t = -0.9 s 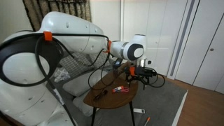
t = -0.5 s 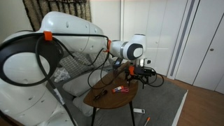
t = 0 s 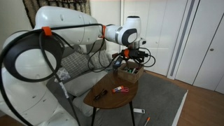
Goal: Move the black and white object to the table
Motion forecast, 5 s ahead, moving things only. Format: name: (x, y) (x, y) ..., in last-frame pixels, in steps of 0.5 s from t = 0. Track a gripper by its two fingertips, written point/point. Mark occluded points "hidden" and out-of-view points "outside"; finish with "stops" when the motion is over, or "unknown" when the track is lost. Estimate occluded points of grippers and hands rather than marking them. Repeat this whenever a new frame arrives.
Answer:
gripper: (139, 66)/(128, 64) (134, 55)/(125, 54) (133, 55)/(124, 54) (128, 58)/(119, 57) (121, 58)/(115, 56) (124, 60)/(118, 57) (124, 59)/(118, 57) (123, 60)/(118, 58) (122, 58)/(119, 57) (120, 51)/(120, 51) (120, 52)/(116, 51)

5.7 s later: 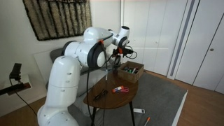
black and white handheld device: (117, 62) (117, 62) (117, 62) (117, 62) (117, 63) (117, 61) (115, 61) (111, 64) (107, 67) (108, 74) (111, 81)
gripper: (123, 57)/(115, 57) (123, 59)/(115, 59) (123, 59)/(116, 58) (121, 60)/(114, 59) (120, 60)/(114, 58) (119, 60)/(114, 59) (119, 52)/(114, 52) (114, 51)/(108, 51) (110, 64)/(103, 63) (110, 74)/(104, 73) (114, 79)/(108, 79)

